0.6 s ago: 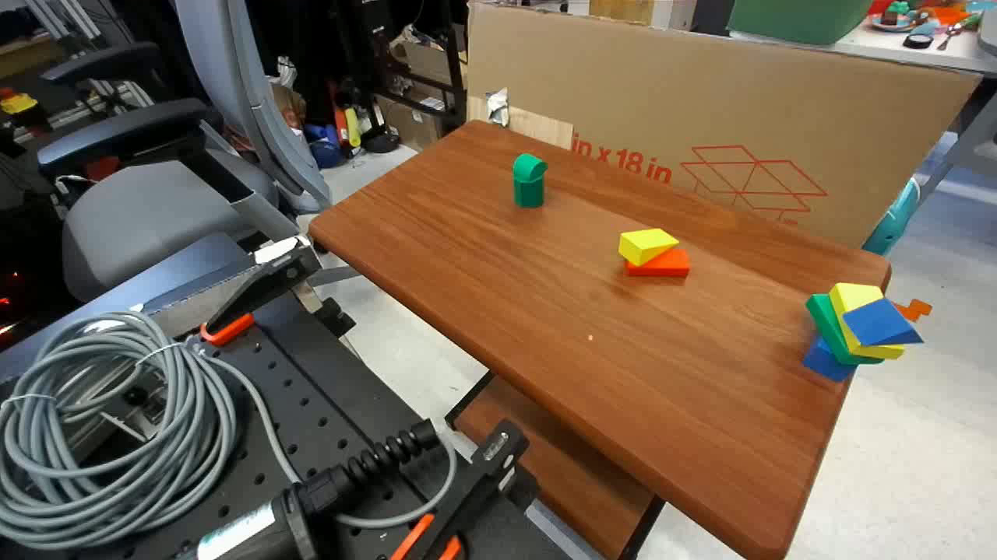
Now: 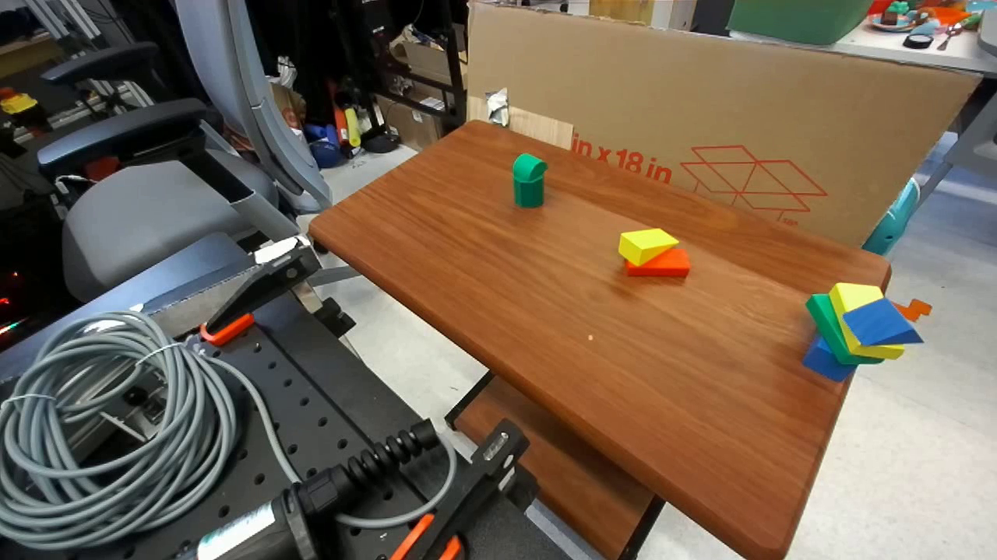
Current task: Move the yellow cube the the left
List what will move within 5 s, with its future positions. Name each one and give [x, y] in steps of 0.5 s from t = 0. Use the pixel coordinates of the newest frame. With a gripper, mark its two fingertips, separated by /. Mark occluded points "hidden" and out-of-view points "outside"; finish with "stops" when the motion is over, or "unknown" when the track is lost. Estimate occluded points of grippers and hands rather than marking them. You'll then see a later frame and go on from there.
gripper: outside outside outside outside outside outside outside outside [670, 97]/[587, 65] [672, 164]/[601, 127] [681, 214]/[616, 174]

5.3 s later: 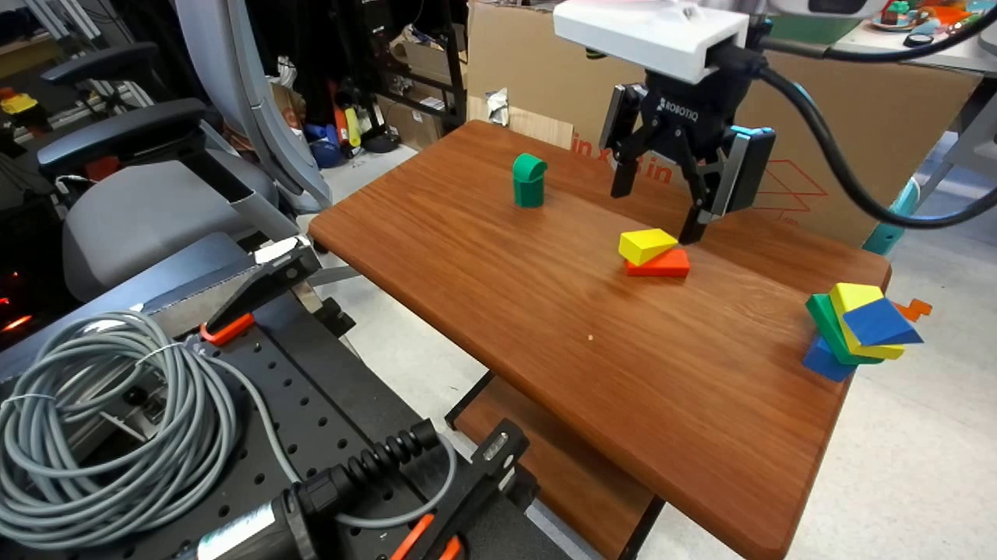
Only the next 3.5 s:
yellow wedge block: [645, 246] [644, 245] [643, 244] [639, 244] [591, 259] [547, 274] stops
gripper: [685, 243]/[623, 201] [676, 283]/[619, 240] [657, 260]/[630, 243] [650, 251]/[629, 238] [579, 231]/[559, 222] [552, 281]/[534, 270] [565, 277]/[526, 257] [567, 145]/[500, 132]

